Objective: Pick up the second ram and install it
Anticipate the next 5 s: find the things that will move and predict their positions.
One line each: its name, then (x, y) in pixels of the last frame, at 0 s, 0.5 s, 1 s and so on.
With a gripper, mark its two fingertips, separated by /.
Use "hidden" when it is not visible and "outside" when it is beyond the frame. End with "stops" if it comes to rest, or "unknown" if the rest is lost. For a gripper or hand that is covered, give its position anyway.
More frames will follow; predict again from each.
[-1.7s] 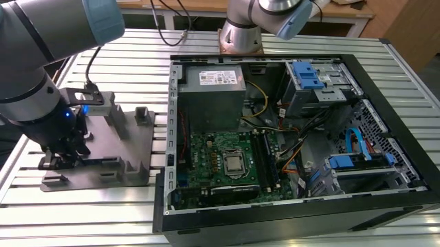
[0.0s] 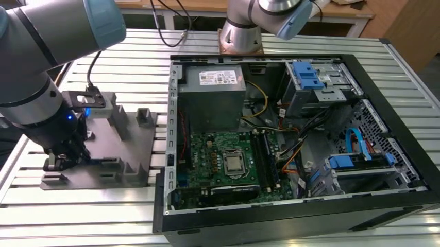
RAM stick: (85, 162) (83, 160) (80, 157) (78, 155) (75, 152) (70, 146) (65, 140) (60, 134) (53, 126) (46, 119) (39, 110)
gripper: (83, 161)/(83, 162) (84, 161)/(83, 162) (84, 161)/(83, 162) (79, 156)/(79, 158) (74, 151)/(74, 152) (69, 145)/(69, 146) (63, 138)/(63, 140) (57, 131)/(56, 133) (50, 123)/(50, 125) (43, 115)/(42, 116) (35, 106)/(34, 107)

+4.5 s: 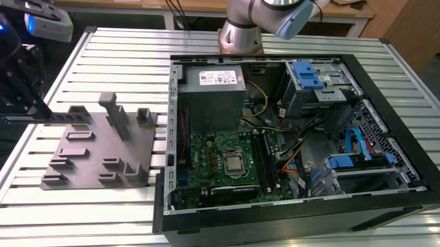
RAM stick: (46, 119) (39, 110) (37, 106) (43, 105) (58, 105) (74, 106) (89, 107) (105, 107) (120, 108) (136, 109) (150, 110)
gripper: (43, 115)/(42, 116) (35, 106)/(34, 107) (30, 101)/(29, 102) (41, 101)/(40, 102) (57, 102)/(56, 103) (73, 102)/(72, 104) (89, 103)/(89, 105) (105, 104)/(105, 106) (121, 105)/(120, 107) (136, 106)/(135, 108) (151, 107)/(150, 108)

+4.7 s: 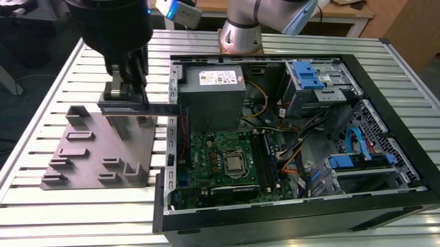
RAM stick: (142, 109) (156, 110) (170, 111) (184, 112) (198, 113) (211, 114) (224, 116) (234, 119) (241, 123) (243, 126) (244, 129)
gripper: (142, 106)/(141, 108) (156, 107)/(156, 108) (171, 108)/(171, 109) (185, 109)/(185, 110) (199, 109)/(199, 111) (212, 111)/(212, 112) (225, 113)/(225, 115) (237, 117)/(237, 118) (243, 120)/(243, 121) (246, 123)/(246, 125) (245, 126)/(246, 128)

